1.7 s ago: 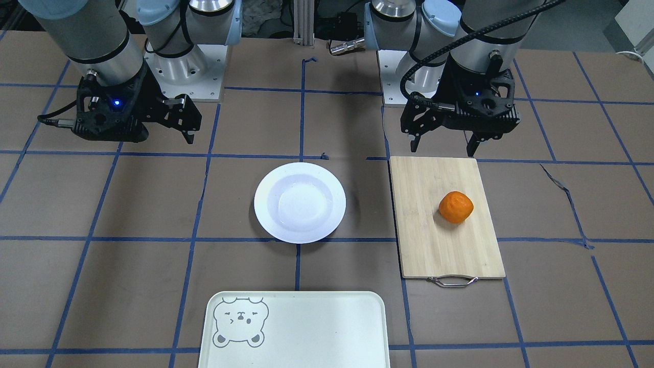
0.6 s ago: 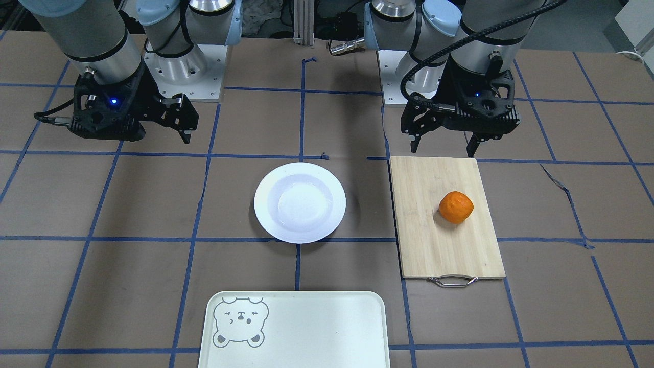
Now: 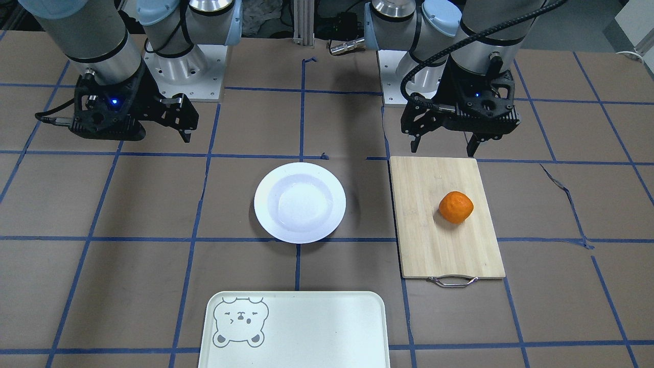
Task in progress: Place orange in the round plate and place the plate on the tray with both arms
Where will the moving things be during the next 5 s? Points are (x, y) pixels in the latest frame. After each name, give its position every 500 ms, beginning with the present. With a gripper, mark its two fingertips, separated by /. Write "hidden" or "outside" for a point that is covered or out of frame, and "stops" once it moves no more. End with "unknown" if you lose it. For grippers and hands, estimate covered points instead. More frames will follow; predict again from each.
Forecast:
orange: (456, 208) (456, 208) (456, 208) (456, 208) (456, 208) (456, 208) (456, 208) (456, 208) (456, 209) (444, 210) (411, 210)
robot's left gripper: (467, 153)/(415, 149) (466, 151)/(415, 148) (464, 148)/(414, 145) (466, 146)/(417, 139) (487, 159)/(444, 146) (494, 186)/(457, 171) (483, 202)/(449, 185) (478, 212)/(447, 196) (471, 216)/(446, 201) (472, 220)/(446, 205) (436, 210)/(404, 203)

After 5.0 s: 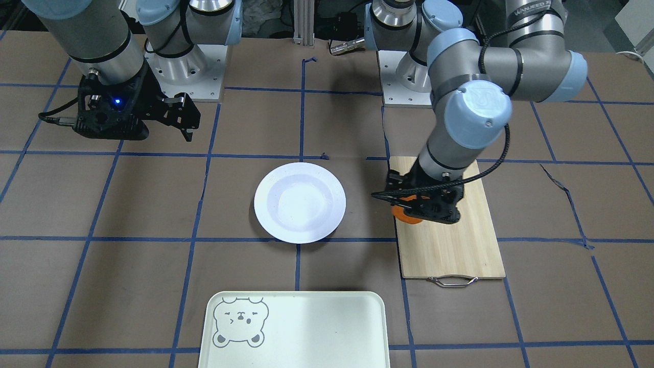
orange: (409, 210) (358, 206) (308, 203) (292, 202) stops
robot's left gripper: (427, 208)/(395, 202) (337, 193)/(307, 190) (323, 200)/(293, 197) (324, 204)/(289, 199) (336, 203)/(296, 199) (376, 161)/(330, 159) (403, 146)/(356, 145) (439, 145)/(390, 142) (457, 147)/(407, 146) stops
robot's right gripper: (189, 138)/(140, 137) (176, 142)/(127, 140) (155, 147)/(106, 143) (156, 151)/(108, 148) (174, 170)/(129, 172) (205, 194)/(166, 202) (240, 211)/(209, 225) (256, 223)/(229, 237) (275, 219)/(252, 233) (278, 218)/(258, 231) (284, 216)/(267, 227)

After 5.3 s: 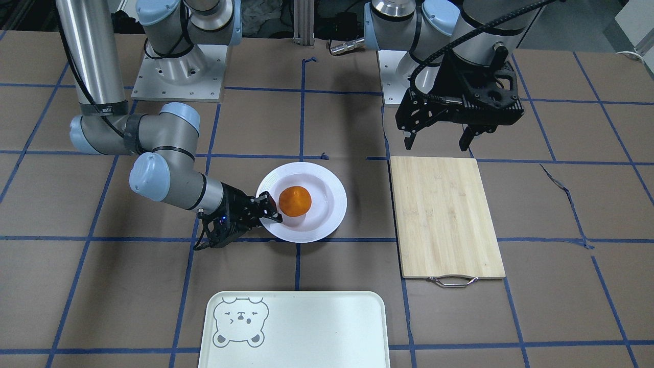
orange: (294, 201) (300, 208) (305, 215) (300, 244) (291, 282) (287, 309) (291, 317) (294, 324) (292, 333) (285, 342) (279, 350)
round white plate: (301, 202) (303, 204) (305, 205) (300, 232) (292, 270) (286, 299) (285, 314) (283, 329) (282, 337) stops
robot's right gripper: (283, 218)/(271, 225) (279, 221)/(276, 223) (282, 221)/(280, 222) (276, 225)/(274, 227) (264, 267)/(262, 269) (250, 329)/(248, 330) (245, 357)/(243, 358) (249, 362)/(247, 363) (251, 362)/(244, 365) (247, 359)/outside (225, 345)/(183, 358)

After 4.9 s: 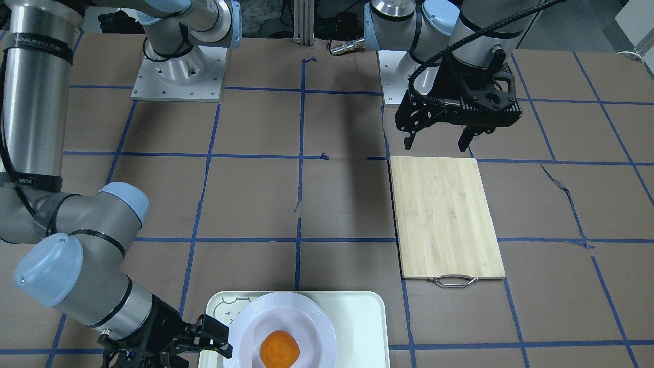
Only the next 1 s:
robot's right gripper: (232, 353)/(192, 367) (198, 280)/(152, 288) (183, 197)/(135, 199)

